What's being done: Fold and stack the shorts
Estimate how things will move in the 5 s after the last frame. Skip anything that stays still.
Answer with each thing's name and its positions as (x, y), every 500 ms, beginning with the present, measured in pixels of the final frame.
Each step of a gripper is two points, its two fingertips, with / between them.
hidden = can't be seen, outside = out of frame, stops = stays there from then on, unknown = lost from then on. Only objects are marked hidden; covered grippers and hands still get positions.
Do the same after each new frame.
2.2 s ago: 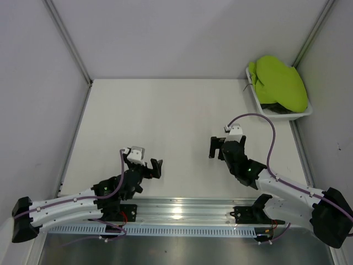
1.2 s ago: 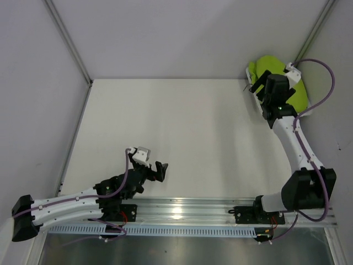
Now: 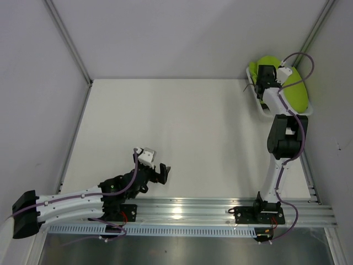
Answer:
lime green shorts: (279, 84) (247, 85) (215, 131) (210, 163) (210, 163) (210, 163) (210, 163) (214, 150) (223, 136) (226, 132) (226, 132)
robot's left gripper: (152, 159)/(169, 166) (152, 159)/(170, 166) (147, 154)/(165, 160) (145, 156)/(163, 161) (143, 155)/(161, 159) (147, 157)/(164, 163) (147, 158)/(165, 164) (149, 158)/(166, 164) (158, 160)/(174, 170) (166, 164)/(180, 176) (175, 161)/(188, 175)
robot's right gripper: (270, 93)/(270, 93) (253, 41)/(253, 41) (242, 46)/(253, 51) (209, 127)/(223, 128) (197, 175)/(207, 171) (202, 204)/(215, 201) (209, 207)/(222, 205) (210, 186)/(210, 186) (225, 163)/(228, 165) (222, 165)/(229, 169) (219, 173)/(224, 175)

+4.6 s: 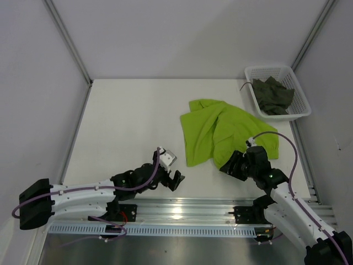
lime green shorts: (226, 132) (226, 132) (226, 131) (226, 130) (225, 131) (220, 136) (218, 138) (215, 140) (214, 141) (213, 139) (219, 139)
robot's left gripper: (170, 162)/(184, 175) (176, 159)/(189, 174) (181, 156)/(192, 172) (187, 156)/(195, 170) (190, 159)/(190, 159) (168, 148)/(168, 148) (157, 159)/(157, 159) (159, 161)/(159, 161) (161, 162)/(161, 162) (161, 162)/(161, 162) (162, 142)/(162, 142)
robot's right gripper: (220, 169)/(228, 172) (223, 170)/(223, 170) (225, 165)/(225, 165) (230, 162)/(230, 162) (232, 159)/(233, 159) (237, 152)/(238, 152) (222, 175)/(222, 175) (222, 171)/(230, 176) (219, 171)/(226, 174) (225, 163)/(225, 163) (240, 131)/(240, 131)

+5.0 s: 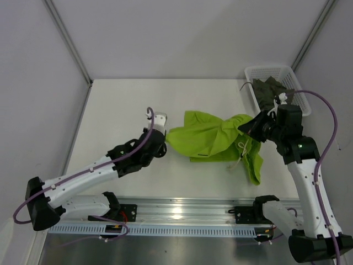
lime green shorts: (219, 139) (191, 118) (179, 120) (201, 157) (203, 153) (190, 137) (184, 129) (184, 129) (183, 126) (180, 118) (180, 118)
robot's left gripper: (162, 138)/(162, 138) (125, 91)/(125, 91) (78, 101)/(78, 101) (93, 98)/(93, 98) (139, 127)/(139, 127) (119, 110)/(135, 102) (123, 113)/(139, 105) (157, 147)/(173, 148) (160, 156)/(176, 158) (160, 140)/(174, 138) (160, 139)/(174, 138)
robot's right gripper: (240, 128)/(240, 128) (228, 90)/(228, 90) (242, 108)/(242, 108) (240, 115)/(240, 115) (220, 115)/(220, 115) (209, 58)/(208, 72) (197, 93)/(208, 99) (218, 141)/(229, 143) (222, 134)/(228, 135) (218, 115)/(228, 117) (209, 133)/(220, 134)

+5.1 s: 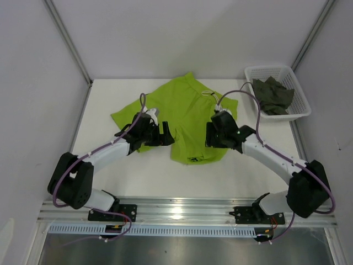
lime green shorts: (180, 118) (180, 118) (180, 118) (180, 119) (179, 127) (179, 130) (179, 133) (179, 135) (174, 134) stops
robot's left gripper: (160, 141)/(174, 141) (162, 148)/(177, 149) (158, 150)/(173, 150) (158, 150)/(173, 151) (162, 151)/(177, 152) (156, 145)/(172, 144) (155, 143)/(171, 143) (153, 140)/(168, 138) (145, 127)/(160, 124) (141, 121)/(156, 117) (165, 143)/(183, 147)
robot's right gripper: (207, 142)/(217, 143) (190, 165)/(201, 164) (188, 162)/(197, 158) (191, 161)/(191, 161) (194, 156)/(194, 156) (194, 159)/(194, 159) (190, 156)/(198, 154) (184, 177)/(191, 171) (177, 178)/(184, 172) (199, 140)/(208, 140) (228, 128)/(235, 131)

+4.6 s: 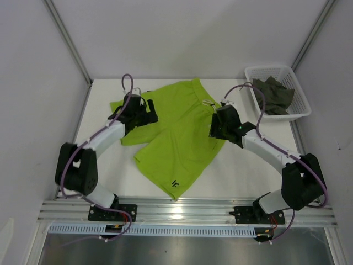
robot's left gripper: (141, 122)/(157, 118) (164, 155)/(182, 160) (163, 170)/(181, 179) (170, 179)/(186, 192) (173, 179)/(189, 192) (173, 180)/(189, 193) (174, 182)/(190, 195) (174, 183)/(190, 196) (174, 184)/(190, 197) (174, 187)/(189, 202) (176, 188)/(188, 199)
robot's right gripper: (211, 133)/(219, 134) (229, 126)/(237, 129) (227, 121)/(236, 125) (227, 117)/(236, 122) (226, 111)/(234, 116) (225, 112)/(233, 115) (225, 113)/(234, 118) (227, 116)/(237, 121) (229, 118)/(235, 121) (232, 119)/(232, 119) (232, 119)/(232, 119)

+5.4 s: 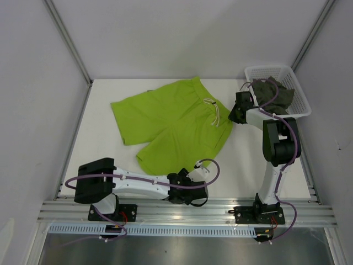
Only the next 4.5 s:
lime green shorts: (173, 132) (173, 132) (184, 146) (193, 154) (195, 148) (192, 142) (184, 133) (183, 128) (189, 133) (197, 140)
robot's left gripper: (177, 184)/(188, 193) (180, 189)/(185, 194) (190, 205)/(190, 205) (206, 225)/(206, 225) (176, 172)/(176, 172) (158, 149)/(158, 149) (152, 133)/(152, 133) (146, 130)/(146, 130) (149, 141)/(149, 141) (151, 141)/(151, 141)
robot's right gripper: (232, 119)/(232, 119) (232, 119)/(232, 119) (237, 125)/(237, 125) (254, 129)/(254, 130) (246, 107)/(247, 107) (237, 95)/(237, 95) (234, 86)/(234, 86) (231, 83)/(231, 83) (242, 98)/(242, 98) (249, 103)/(250, 104)

